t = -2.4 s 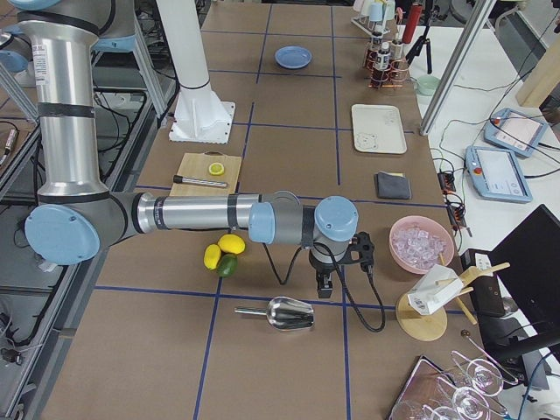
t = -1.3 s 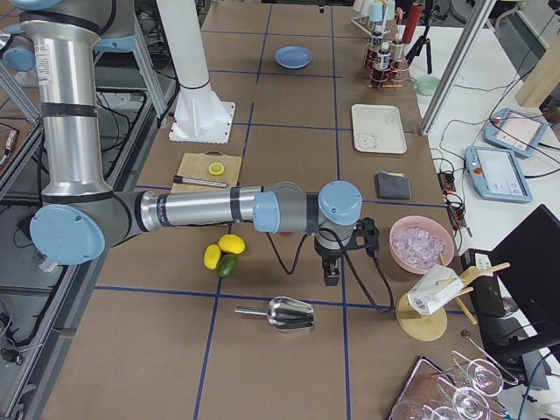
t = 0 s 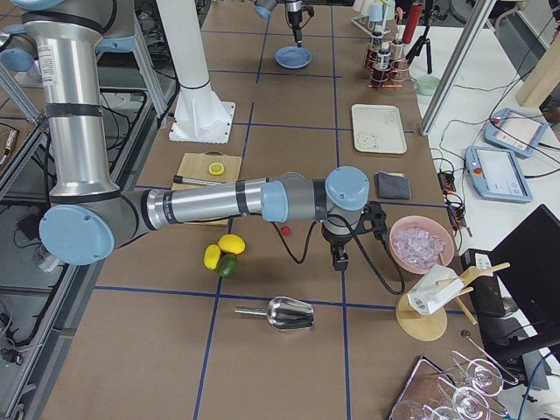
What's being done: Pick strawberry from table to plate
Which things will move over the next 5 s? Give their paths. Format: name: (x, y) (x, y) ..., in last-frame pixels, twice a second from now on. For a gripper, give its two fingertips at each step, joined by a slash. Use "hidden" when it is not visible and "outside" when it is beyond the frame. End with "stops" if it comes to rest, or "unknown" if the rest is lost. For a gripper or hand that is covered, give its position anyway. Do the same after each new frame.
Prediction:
blue plate: (293, 57) (293, 57) (293, 58) (293, 58) (293, 58) (294, 59) (297, 58) (310, 47) (321, 39) (319, 63) (316, 87)
robot's left gripper: (296, 44)/(298, 49) (295, 47)/(296, 52) (296, 51)/(296, 52) (295, 50)/(296, 52) (294, 51)/(295, 54) (293, 53)/(294, 55) (293, 52)/(294, 52) (299, 34)/(300, 34) (316, 33)/(317, 33) (319, 59)/(320, 59) (304, 85)/(305, 85)
robot's right gripper: (331, 234)/(337, 264) (331, 233)/(337, 263) (331, 232)/(337, 262) (331, 232)/(337, 262) (331, 232)/(338, 262) (332, 231)/(338, 262) (332, 230)/(338, 261) (333, 227)/(338, 257) (335, 224)/(338, 254) stops

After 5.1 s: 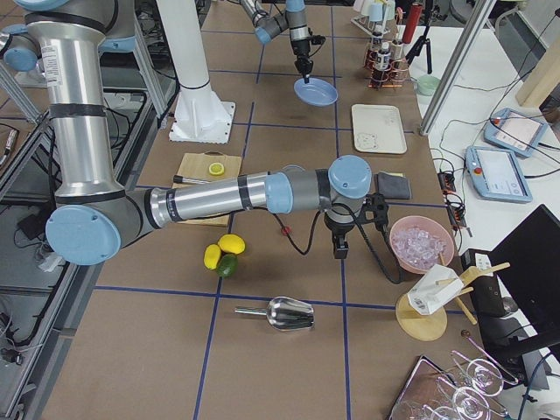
blue plate: (316, 91) (304, 108) (297, 120) stops
robot's left gripper: (302, 89)/(303, 89) (290, 104)/(291, 104) (286, 103)/(290, 105) (294, 85)/(302, 89) (316, 62)/(324, 65) (320, 55)/(326, 61) (326, 37)/(326, 45) (328, 26)/(327, 35) stops
robot's right gripper: (334, 223)/(337, 252) (334, 222)/(337, 252) (334, 222)/(337, 252) (330, 207)/(332, 234) (326, 184)/(325, 209) (315, 183)/(314, 206) (300, 202)/(299, 224) (290, 215)/(290, 236) (287, 217)/(287, 238) (286, 222)/(286, 236) (288, 223)/(288, 231)

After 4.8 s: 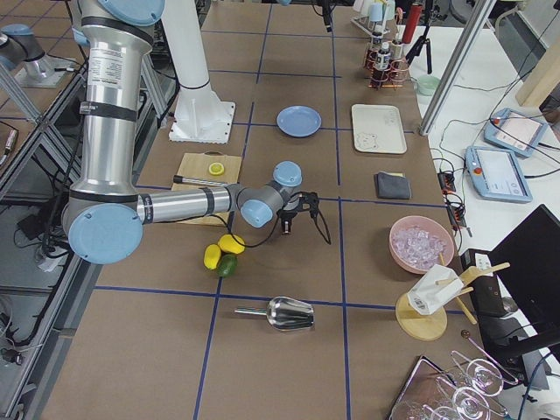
red strawberry: (285, 231) (294, 214) (309, 172) (321, 132) (313, 119) (305, 114) (302, 117) (299, 121) (298, 123) (297, 124) hidden
robot's left gripper: (328, 25)/(328, 34) (329, 24)/(328, 33) (335, 12)/(332, 22) (338, 3)/(333, 14) (334, 0)/(329, 12) stops
robot's right gripper: (286, 225)/(287, 233) (291, 213)/(292, 221) (313, 171)/(314, 179) (320, 124)/(320, 130) (311, 111)/(310, 116) (307, 112)/(306, 117) (302, 115)/(301, 120) (300, 120)/(299, 124) (298, 122)/(296, 127) (301, 112)/(297, 126) (319, 100)/(316, 115)

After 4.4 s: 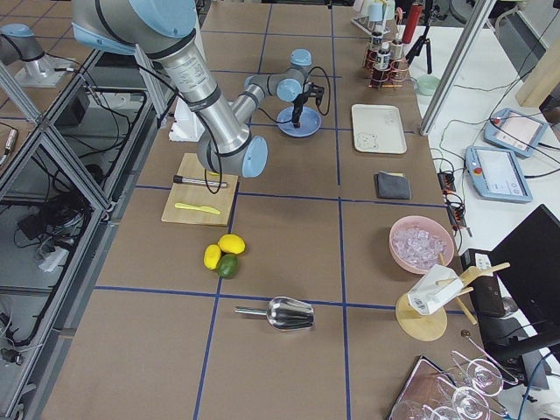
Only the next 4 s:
robot's left gripper: outside/(329, 11) (333, 0)/(329, 11) (332, 1)/(327, 11) outside/(325, 6) outside/(320, 3) outside/(314, 6) outside/(312, 4) outside outside
robot's right gripper: (299, 115)/(296, 127) (313, 102)/(310, 117) (335, 112)/(337, 129) (344, 162)/(353, 182) (328, 216)/(340, 242) (313, 237)/(321, 267) (310, 250)/(317, 281) (309, 256)/(315, 288) (310, 257)/(315, 290)

